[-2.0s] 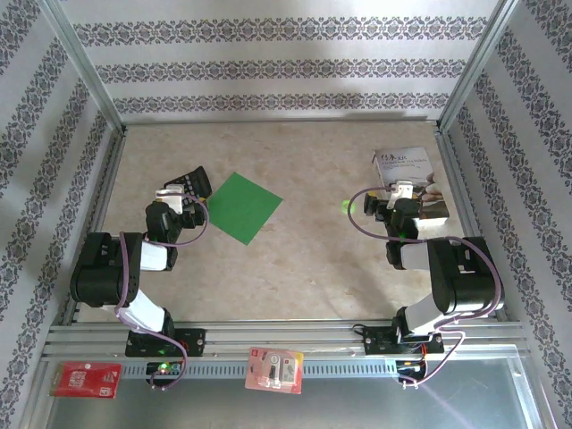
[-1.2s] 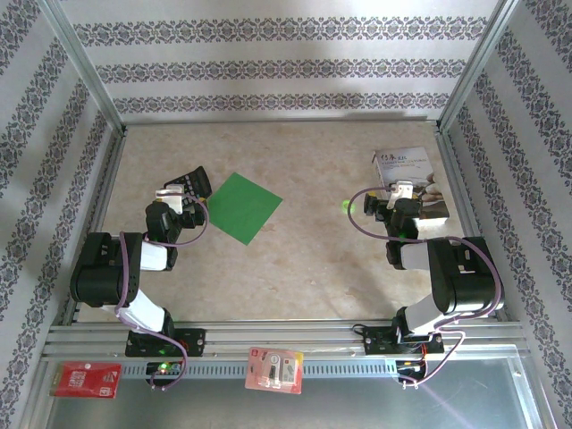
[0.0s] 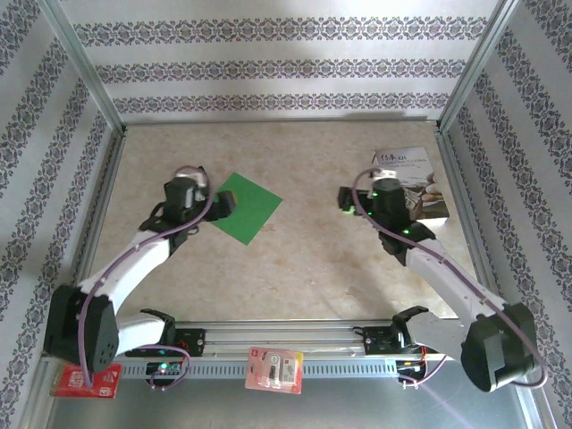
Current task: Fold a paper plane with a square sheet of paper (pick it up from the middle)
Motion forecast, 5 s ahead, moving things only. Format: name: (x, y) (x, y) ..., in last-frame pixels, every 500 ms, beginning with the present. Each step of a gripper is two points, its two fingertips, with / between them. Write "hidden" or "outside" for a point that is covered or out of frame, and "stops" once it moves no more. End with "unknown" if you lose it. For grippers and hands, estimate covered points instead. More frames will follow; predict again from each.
green paper sheet: (240, 207) (240, 207) (244, 214) (249, 222) (254, 231) (254, 231) (254, 231) (254, 231) (255, 231) (261, 232) (295, 220)
robot's left gripper: (200, 203)/(229, 198) (217, 203)/(247, 207) (223, 203)/(250, 210) (226, 224)/(254, 226) (239, 228)/(268, 234) (241, 224)/(270, 233) (241, 227)/(269, 234) (242, 227)/(269, 234) (245, 228)/(268, 233) (259, 231)/(267, 232) (291, 219)/(294, 218)
robot's right gripper: (348, 189)/(379, 193) (332, 198)/(363, 199) (334, 197)/(362, 201) (331, 200)/(358, 204) (329, 202)/(355, 206) (329, 202)/(355, 207) (330, 204)/(355, 209) (330, 203)/(356, 208) stops

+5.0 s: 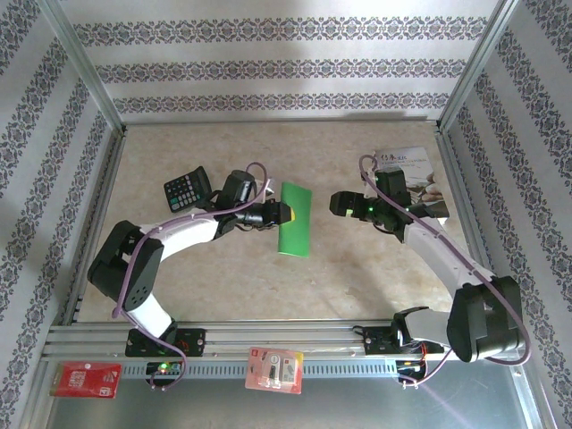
green paper sheet: (295, 220) (290, 235) (287, 242) stops
robot's left gripper: (291, 219)/(294, 218) (286, 240)/(290, 237) (279, 243)/(285, 241) (278, 243)/(286, 240) (272, 242)/(285, 240) stops
robot's right gripper: (333, 203)/(360, 208) (311, 219)/(334, 220) (299, 232)/(309, 233) (294, 227)/(298, 228) (290, 224)/(293, 224) (286, 220)/(292, 222) (302, 231)/(308, 233) (300, 251)/(304, 251) (295, 259)/(298, 260) (301, 251)/(307, 252) (311, 235)/(319, 237)

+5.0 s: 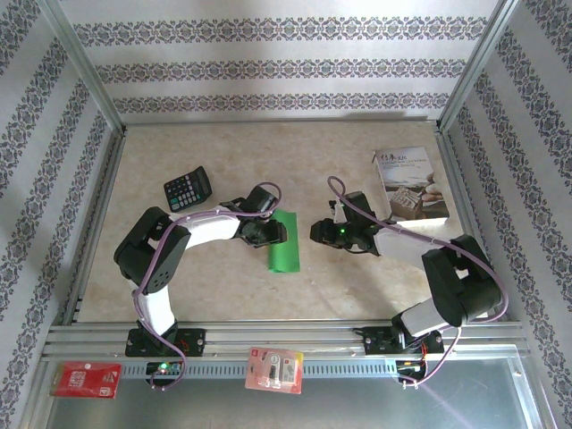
robot's right gripper: (311, 235)/(319, 237) (313, 235)/(321, 238) (314, 236)/(322, 238) (316, 234)/(324, 237) (316, 234)/(324, 236) (316, 234)/(324, 236) (316, 234)/(323, 236) (316, 234)/(324, 237) (312, 237)/(314, 238) (299, 243)/(299, 243) (294, 243)/(294, 243)

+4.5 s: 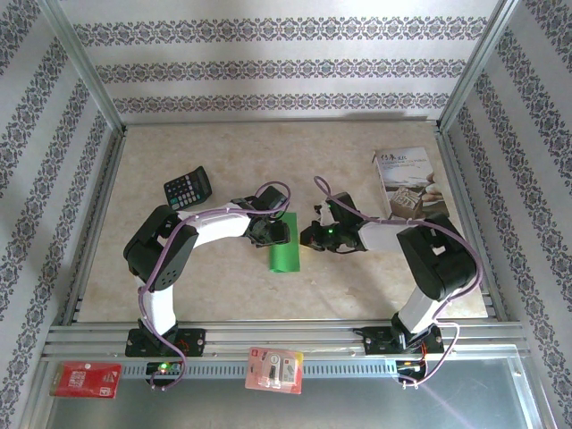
robot's left gripper: (270, 242)/(283, 240) (270, 242)/(283, 241) (269, 242)/(283, 241) (270, 242)/(283, 240) (267, 239)/(284, 236) (258, 226)/(273, 223) (283, 228)/(290, 226) (278, 235)/(284, 233) (276, 235)/(282, 233) (275, 240)/(281, 237) (270, 243)/(277, 240)

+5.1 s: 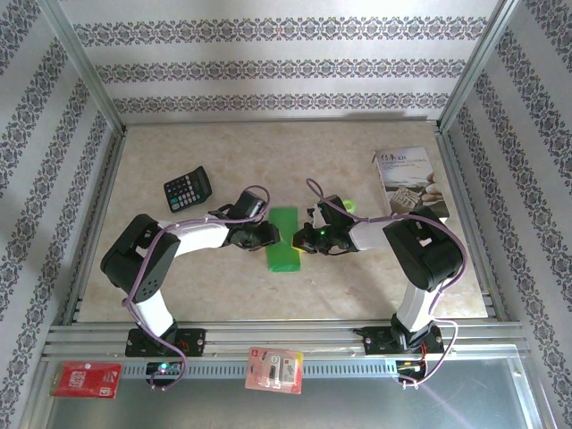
robot's left gripper: (270, 242)/(277, 240) (272, 249)/(279, 247) (269, 246)/(276, 244) (272, 254)/(279, 253) (270, 252)/(277, 250) (267, 262)/(275, 259) (270, 263)/(278, 261) (269, 264)/(277, 262) (265, 265)/(272, 262) (275, 226)/(280, 224) (266, 223)/(271, 220)

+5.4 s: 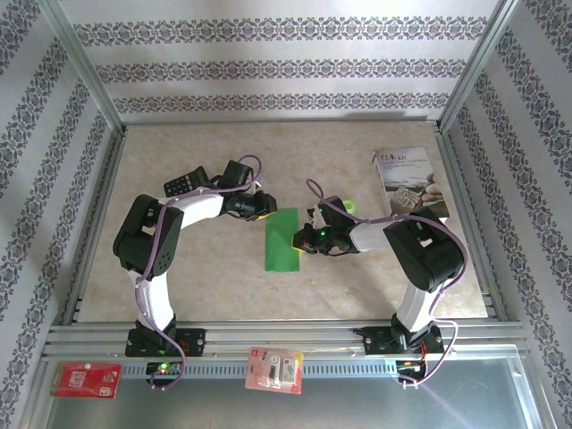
robot's left gripper: (271, 213)/(276, 211) (268, 213)/(274, 211) (272, 221)/(278, 218) (267, 225)/(274, 222) (264, 220)/(272, 216) (262, 230)/(271, 226) (268, 239)/(276, 236) (268, 247)/(276, 245) (273, 246)/(281, 243) (268, 252)/(275, 250) (271, 260)/(278, 258)

